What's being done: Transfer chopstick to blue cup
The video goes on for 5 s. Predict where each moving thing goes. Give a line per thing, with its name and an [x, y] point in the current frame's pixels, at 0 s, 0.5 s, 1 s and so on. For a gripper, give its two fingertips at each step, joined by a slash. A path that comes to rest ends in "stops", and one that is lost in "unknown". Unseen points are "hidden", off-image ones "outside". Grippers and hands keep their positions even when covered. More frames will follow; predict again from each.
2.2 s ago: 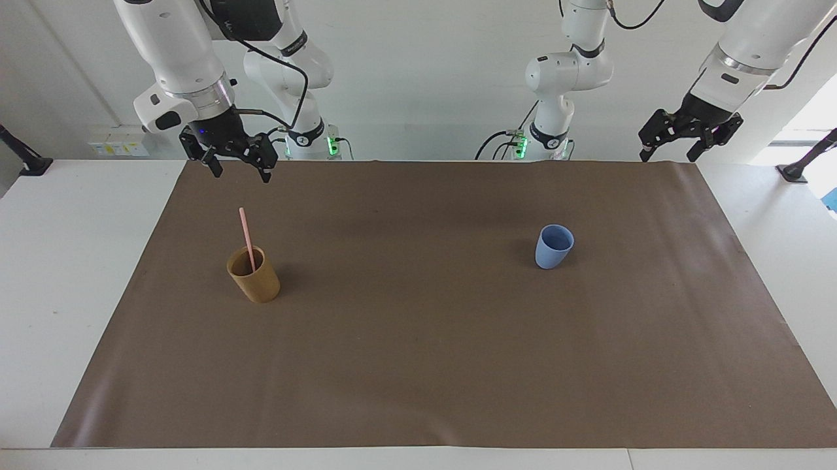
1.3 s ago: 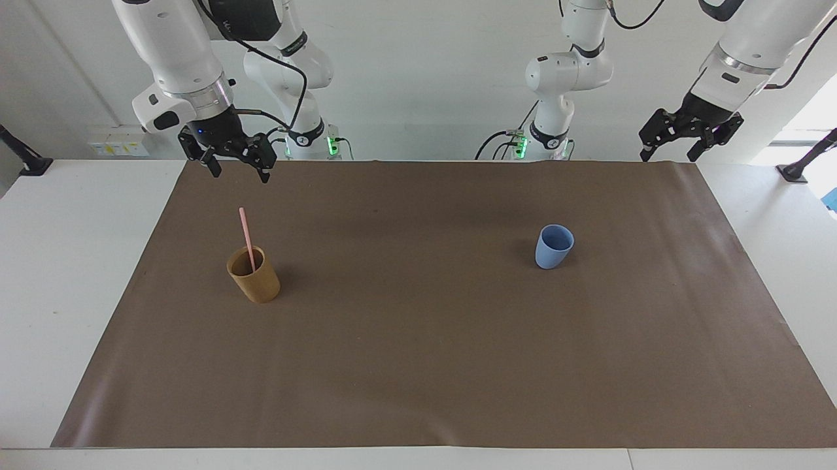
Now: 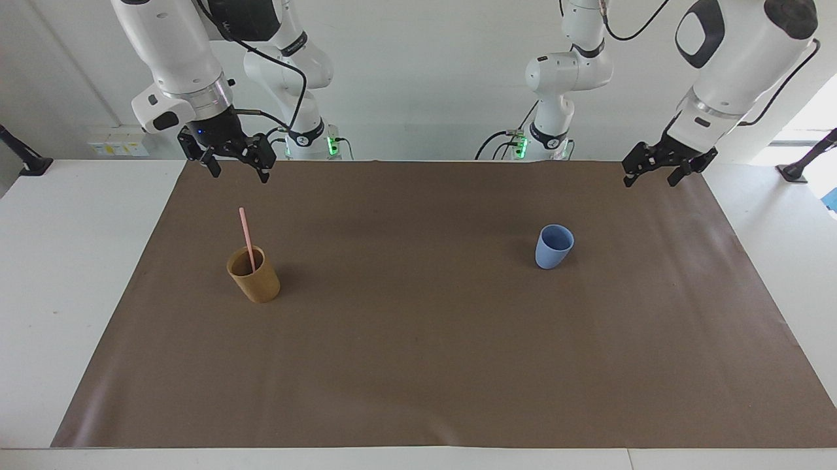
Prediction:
blue cup: [553, 247] [553, 247] [553, 247] [553, 247] [553, 247] [561, 243] [499, 233] [464, 236] [436, 238] [418, 240] [415, 240]
robot's left gripper: [629, 186]/[670, 184] [586, 223]/[620, 215] [564, 241]/[596, 232] [552, 244]/[582, 236] [565, 244]/[570, 243] [579, 237]/[580, 236] [515, 228]/[517, 227] [457, 239]/[459, 238] [438, 234]/[440, 234] [428, 238]/[430, 237] [424, 239]/[435, 237]
robot's right gripper: [219, 173]/[264, 179] [219, 174]/[264, 179] [216, 174]/[261, 179] [215, 174]/[259, 179] [215, 174]/[259, 179] [206, 185]/[250, 189] [204, 203]/[246, 208] [209, 208]/[250, 209] [224, 218]/[257, 217] [243, 222]/[250, 221] [240, 221]/[244, 221]

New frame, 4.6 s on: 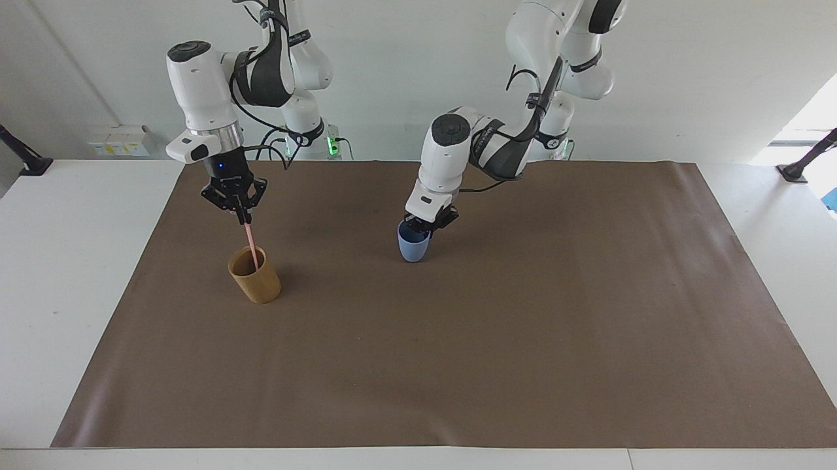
pink chopstick: [254, 253] [251, 240] [250, 228] [244, 224] [294, 214] [345, 204] [388, 199] [406, 201] [413, 212] [413, 218] [407, 218]
robot's left gripper: [428, 238]/[430, 238] [422, 240]/[440, 236] [447, 239]/[480, 228] [520, 227]/[556, 216] [580, 217]/[617, 208] [626, 207]/[666, 203] [649, 184]/[692, 181] [660, 158]/[706, 156] stops
robot's right gripper: [244, 222]/[248, 221] [239, 218]/[242, 217] [234, 184]/[238, 184] [225, 180]/[229, 180] [284, 175]/[288, 175] [360, 162]/[364, 162] [397, 161]/[401, 161] [397, 171]/[401, 171] [412, 185]/[416, 184] [401, 188]/[415, 188] [354, 181]/[392, 181]

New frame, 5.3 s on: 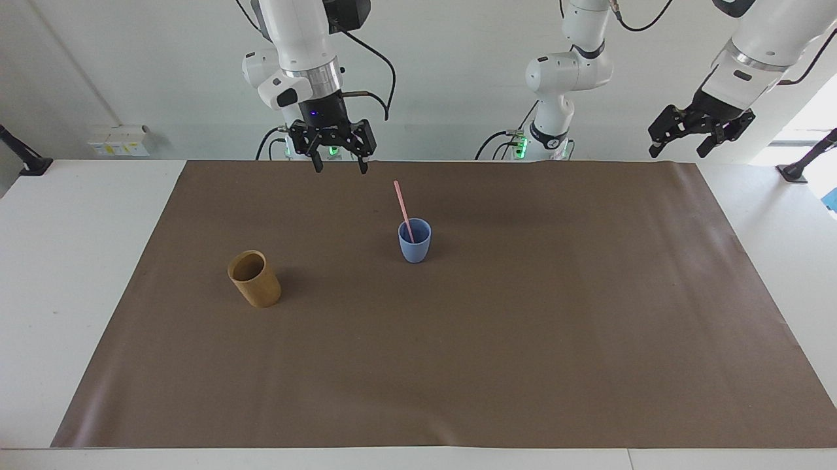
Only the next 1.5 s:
robot's right gripper: [320, 169]/[362, 171] [261, 166]/[304, 174] [229, 175]/[275, 182] [226, 175]/[271, 181]

